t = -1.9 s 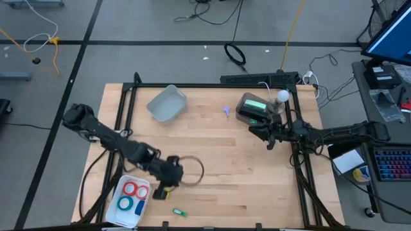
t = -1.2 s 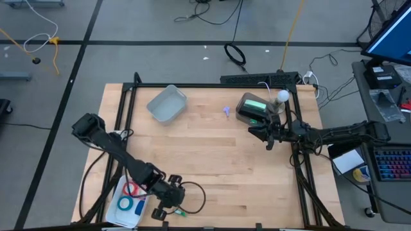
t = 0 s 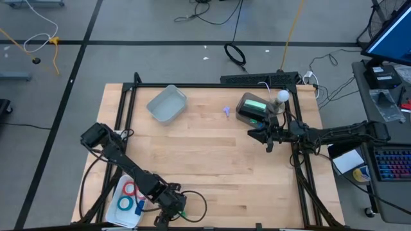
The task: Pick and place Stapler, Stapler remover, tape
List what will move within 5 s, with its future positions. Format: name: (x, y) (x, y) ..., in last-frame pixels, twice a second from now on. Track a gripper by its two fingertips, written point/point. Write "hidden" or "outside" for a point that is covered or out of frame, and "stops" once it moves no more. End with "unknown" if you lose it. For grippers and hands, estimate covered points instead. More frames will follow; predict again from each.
small green stapler: (179, 212) (180, 212) (181, 212) (184, 209) (190, 193) (201, 165) (212, 136) (219, 117) stops
robot's left gripper: (177, 208)/(174, 219) (179, 206)/(175, 216) (178, 205)/(176, 212) (179, 205)/(178, 207) (186, 190)/(185, 193) (204, 156)/(204, 159) (218, 124)/(218, 125) (218, 121)/(218, 122) stops
robot's right gripper: (247, 133)/(247, 132) (247, 133)/(247, 132) (247, 133)/(247, 132) (247, 133)/(247, 132) (251, 134)/(250, 133) (250, 131)/(250, 130) (241, 120)/(241, 118) (229, 118)/(231, 108) (223, 117)/(225, 105) (217, 118)/(219, 106) (217, 121)/(218, 109)

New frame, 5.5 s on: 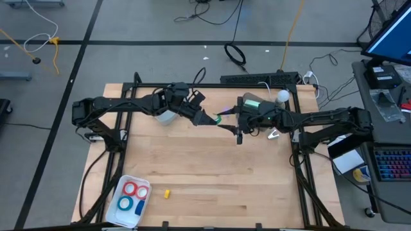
small green stapler: (218, 119) (217, 121) (216, 123) (216, 123) (216, 124) (216, 124) (216, 123) (220, 117) (227, 110) hidden hidden
robot's left gripper: (217, 123)/(217, 124) (216, 125)/(217, 126) (215, 127)/(215, 128) (214, 129)/(214, 129) (212, 128)/(213, 129) (212, 127)/(212, 128) (211, 127)/(212, 128) (209, 129)/(210, 130) (206, 128)/(208, 129) stops
robot's right gripper: (218, 125)/(218, 115) (215, 126)/(215, 115) (211, 128)/(210, 117) (211, 127)/(211, 120) (211, 126)/(211, 120) (211, 125)/(211, 120) (211, 125)/(211, 121) (212, 118)/(212, 115) (240, 114)/(241, 111) (255, 120)/(256, 117) (259, 124)/(260, 121)

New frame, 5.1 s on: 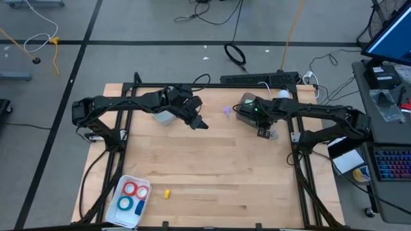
small yellow stapler: (167, 194) (167, 194) (167, 194) (167, 194) (167, 194) (167, 194) (167, 194) (167, 194) (165, 203) (162, 214) hidden
robot's left gripper: (207, 126)/(209, 128) (207, 126)/(209, 128) (203, 130)/(205, 132) (179, 160)/(180, 164) (166, 183)/(169, 187) (168, 194)/(172, 197) (166, 194)/(171, 197) (166, 190)/(171, 193) (164, 193)/(169, 196) (164, 198)/(169, 201) (162, 206)/(163, 212)
robot's right gripper: (259, 124)/(260, 121) (260, 123)/(261, 118) (258, 117)/(260, 113) (254, 108)/(257, 105) stops

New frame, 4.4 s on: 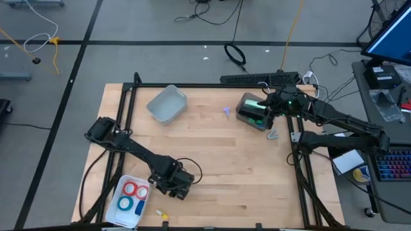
small yellow stapler: (162, 214) hidden hidden hidden hidden hidden hidden hidden hidden hidden (211, 113)
robot's left gripper: (163, 194)/(169, 197) (163, 205)/(164, 211) (161, 207)/(159, 214) (158, 211)/(156, 217) (160, 209)/(158, 215) (160, 210)/(158, 216) (161, 210)/(160, 212) (165, 205)/(164, 207) (173, 186)/(173, 189) (190, 144)/(190, 146) (215, 107)/(215, 109)
robot's right gripper: (255, 109)/(257, 104) (255, 108)/(257, 104) (255, 108)/(257, 104) (255, 108)/(257, 104) (255, 108)/(257, 104) (255, 108)/(257, 104) (255, 108)/(257, 104) (254, 107)/(256, 103) (253, 106)/(255, 101) (252, 109)/(253, 105) (238, 116)/(238, 109)

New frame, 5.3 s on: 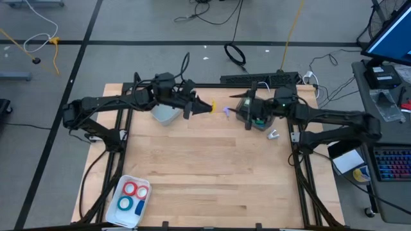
small yellow stapler: (213, 107) (213, 110) (212, 113) (210, 114) (208, 116) (208, 121) (208, 122) (208, 122) (208, 121) (207, 120) (206, 115)
robot's left gripper: (213, 108)/(213, 109) (213, 109)/(213, 110) (213, 114)/(213, 114) (211, 115)/(211, 115) (210, 116)/(210, 116) (208, 122)/(208, 122) stops
robot's right gripper: (228, 108)/(229, 98) (217, 117)/(219, 100) (206, 120)/(207, 103) (206, 123)/(206, 108) (205, 123)/(206, 108) (206, 125)/(205, 112) (206, 124)/(205, 115) (206, 125)/(205, 117) (206, 124)/(205, 117) (206, 120)/(206, 115) (206, 117)/(206, 113)

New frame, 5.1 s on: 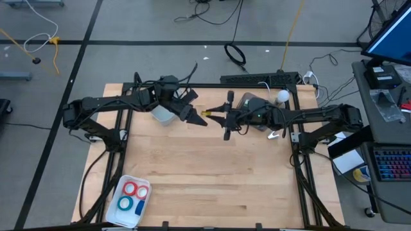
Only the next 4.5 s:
small yellow stapler: (206, 114) hidden hidden hidden hidden (255, 121) stops
robot's left gripper: (207, 124)/(207, 124) (202, 129)/(203, 130) (202, 126)/(203, 127) (202, 125)/(203, 126) (203, 124)/(204, 125) (203, 121)/(204, 123) (201, 113)/(203, 117) (196, 113)/(198, 117) (193, 111)/(195, 115) (193, 110)/(195, 114)
robot's right gripper: (206, 115)/(206, 111) (228, 104)/(228, 101) (254, 115)/(254, 113) (261, 122)/(262, 119) (261, 122)/(262, 117) (267, 121)/(268, 117) (277, 135)/(279, 132) (278, 141)/(280, 137) (279, 146)/(281, 141) (278, 143)/(281, 139)

